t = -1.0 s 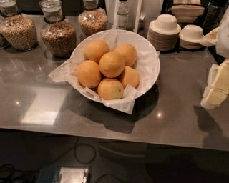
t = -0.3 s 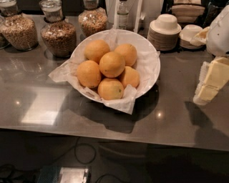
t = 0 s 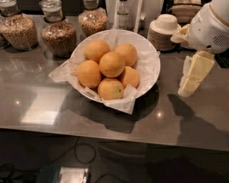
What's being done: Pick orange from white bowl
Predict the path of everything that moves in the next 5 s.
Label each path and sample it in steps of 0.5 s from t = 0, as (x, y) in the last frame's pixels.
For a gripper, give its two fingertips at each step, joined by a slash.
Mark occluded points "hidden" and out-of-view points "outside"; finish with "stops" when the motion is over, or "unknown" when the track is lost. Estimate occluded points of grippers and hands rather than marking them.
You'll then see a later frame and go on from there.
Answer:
robot gripper: (171, 40)/(183, 95) (148, 36)/(162, 90) (125, 31)/(141, 85) (109, 39)/(125, 89) (99, 39)/(113, 87) (100, 41)/(115, 88) (103, 46)/(118, 91) (104, 45)/(118, 93) (104, 45)/(119, 93) (114, 46)/(124, 94) (118, 45)/(127, 94)

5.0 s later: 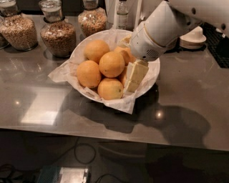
robot gripper: (118, 45)/(127, 94) (112, 41)/(122, 90) (108, 43)/(121, 91) (106, 48)/(121, 94) (107, 52)/(121, 96) (106, 54)/(117, 92) (106, 54)/(116, 90) (104, 54)/(113, 85) (102, 54)/(111, 81) (102, 48)/(112, 78) (103, 53)/(113, 87)

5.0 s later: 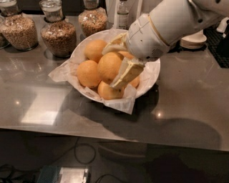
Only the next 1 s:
orange: (113, 68) (114, 80) (112, 85)
robot gripper: (103, 53)/(113, 87) (102, 60)/(114, 103) (97, 57)/(111, 115)

